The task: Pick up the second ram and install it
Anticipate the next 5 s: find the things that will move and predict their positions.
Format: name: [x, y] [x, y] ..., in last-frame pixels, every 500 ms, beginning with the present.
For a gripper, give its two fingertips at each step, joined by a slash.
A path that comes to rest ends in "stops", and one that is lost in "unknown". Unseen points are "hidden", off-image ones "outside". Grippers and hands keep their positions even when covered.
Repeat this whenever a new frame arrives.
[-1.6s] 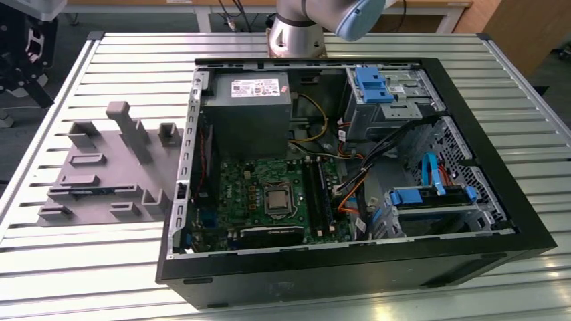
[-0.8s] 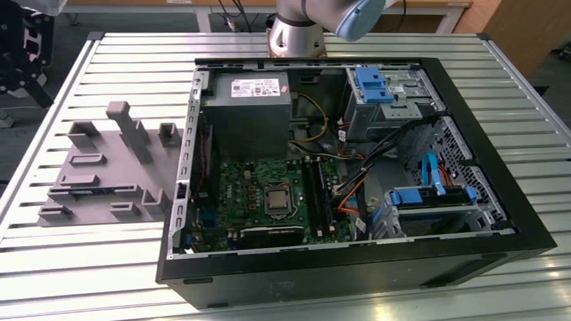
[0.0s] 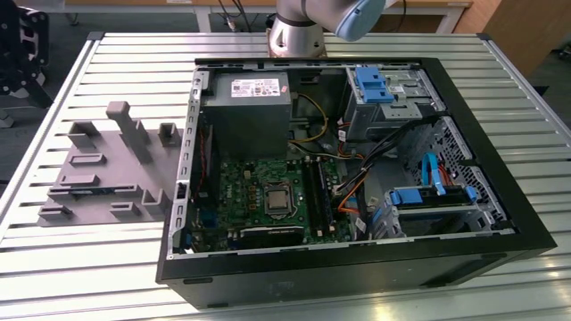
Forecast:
gripper: [48, 108]/[47, 109] [48, 109]/[47, 109] [48, 110]/[47, 110] [48, 111]/[48, 111] [48, 112]/[48, 112] [50, 108]/[46, 116] [53, 103]/[43, 121] [57, 106]/[45, 127] [61, 111]/[49, 132] [63, 116]/[52, 138] [66, 121]/[54, 143]

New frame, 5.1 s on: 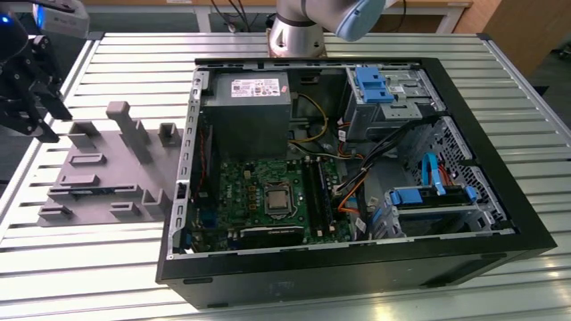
gripper: [67, 122]/[55, 144] [69, 127]/[57, 148] [71, 130]/[60, 152] [71, 131]/[60, 152] [73, 133]/[62, 155] [76, 138]/[65, 160] [77, 141]/[66, 162] [77, 141]/[66, 163] [78, 146]/[68, 167] [82, 150]/[72, 171] [82, 150]/[72, 171]

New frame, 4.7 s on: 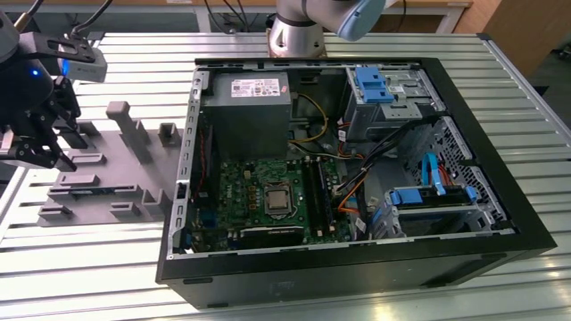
gripper: [82, 150]/[72, 171] [82, 150]/[72, 171] [82, 151]/[72, 172] [83, 153]/[74, 174] [85, 156]/[76, 177] [86, 156]/[77, 177] [88, 160]/[79, 181] [91, 163]/[82, 184] [93, 166]/[84, 187] stops

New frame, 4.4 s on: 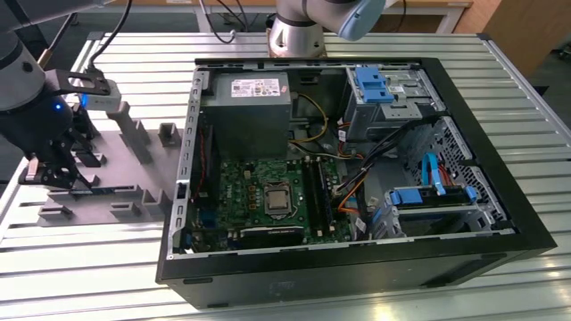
gripper: [95, 168]/[86, 189] [95, 169]/[86, 189] [95, 169]/[86, 189] [95, 169]/[86, 189] [96, 171]/[88, 191] [98, 173]/[90, 194] [98, 176]/[91, 196] [99, 177]/[92, 197] [99, 180]/[92, 200] stops

